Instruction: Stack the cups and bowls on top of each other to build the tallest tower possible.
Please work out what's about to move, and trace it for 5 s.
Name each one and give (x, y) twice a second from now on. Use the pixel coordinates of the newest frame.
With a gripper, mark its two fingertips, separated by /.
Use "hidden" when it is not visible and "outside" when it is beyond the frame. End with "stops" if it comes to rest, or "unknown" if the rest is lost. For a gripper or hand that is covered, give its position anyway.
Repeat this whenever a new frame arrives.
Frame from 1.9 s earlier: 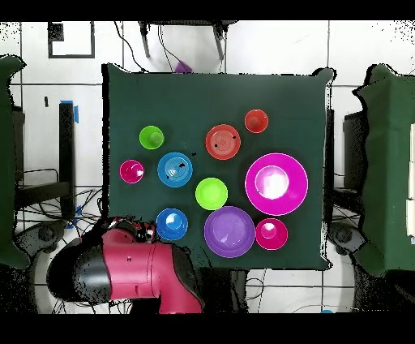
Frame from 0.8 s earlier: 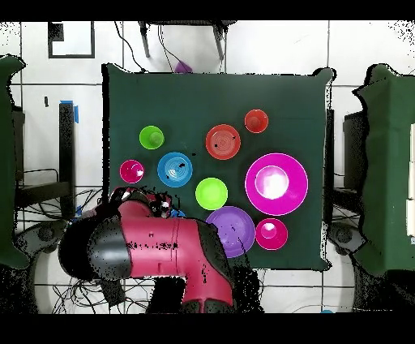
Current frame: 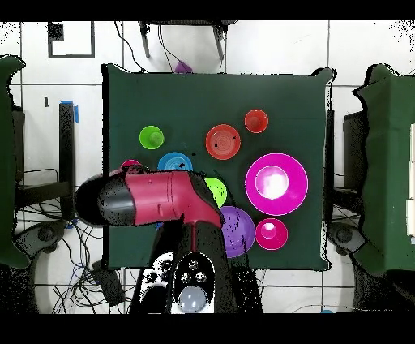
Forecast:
gripper: (151, 169)/(166, 172) (159, 164)/(173, 166) (178, 154)/(191, 156) (193, 141)/(205, 143) (200, 136)/(212, 137) (199, 127)/(211, 128) (193, 112)/(206, 111) (202, 103)/(214, 100) (212, 95)/(224, 92) (212, 96)/(224, 94) (209, 110)/(221, 107)

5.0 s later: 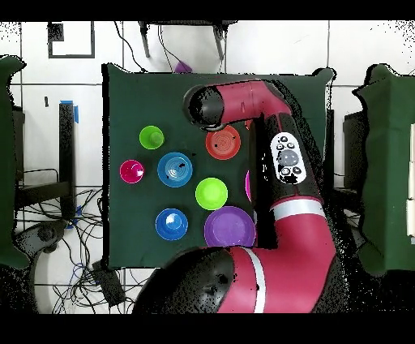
gripper: (209, 108)/(222, 105) (208, 133)/(221, 129) (209, 153)/(222, 149) (210, 175)/(222, 171) (217, 208)/(229, 204) (209, 236)/(220, 232) (177, 249)/(189, 246) (185, 256)/(196, 255) (194, 264)/(206, 262) (199, 267)/(211, 265) (202, 260)/(214, 258)

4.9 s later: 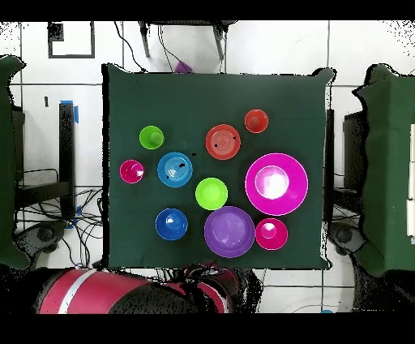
purple bowl: (230, 232) (232, 226) (237, 217) (239, 214) (238, 215) (238, 215) (238, 216) (238, 217) stops
lime green bowl: (211, 193) (211, 190) (213, 182) stops
gripper: (202, 262)/(213, 261) (205, 250)/(217, 249) (206, 238)/(217, 237) (206, 234)/(217, 233) (208, 233)/(220, 233) (207, 231)/(219, 231) (203, 229)/(215, 228) (200, 226)/(211, 224) (204, 223)/(215, 220) (208, 219)/(219, 216) (211, 213)/(222, 210)

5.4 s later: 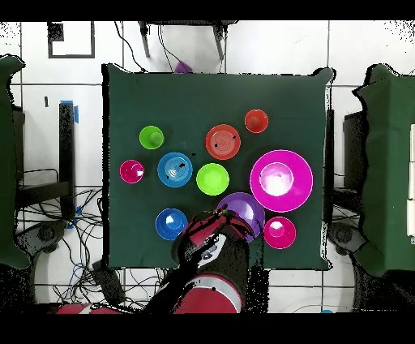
purple bowl: (241, 218) (241, 217) (246, 210) (252, 206) (268, 226) (276, 225) (281, 207) (284, 188) (275, 173) (273, 158) (279, 143)
large magenta bowl: (281, 180) (282, 179) (286, 172) (289, 167) (292, 164) stops
gripper: (213, 210)/(224, 206) (215, 209)/(224, 206) (221, 209)/(222, 209) (227, 211)/(227, 211) (240, 227)/(240, 227) (240, 223)/(240, 223) (253, 204)/(253, 204) (256, 190)/(256, 190) (246, 177)/(246, 177) (247, 164)/(247, 164) (256, 149)/(256, 149)

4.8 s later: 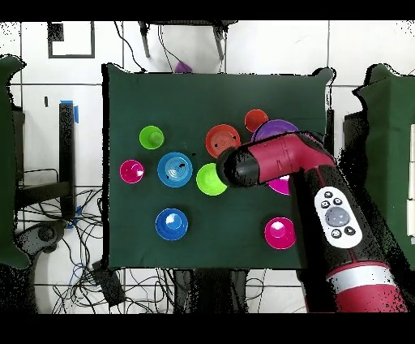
purple bowl: (278, 147) (281, 137) (282, 137) (283, 145) (295, 152) (296, 160) (292, 163) stops
gripper: (254, 155)/(254, 155) (258, 146)/(258, 146) (258, 149)/(258, 149) (258, 157)/(258, 157) (269, 162)/(269, 162) (280, 172)/(293, 168) (283, 178)/(296, 174) (276, 179)/(289, 175) (253, 186)/(265, 181) (231, 188)/(243, 182) (220, 190)/(231, 184)

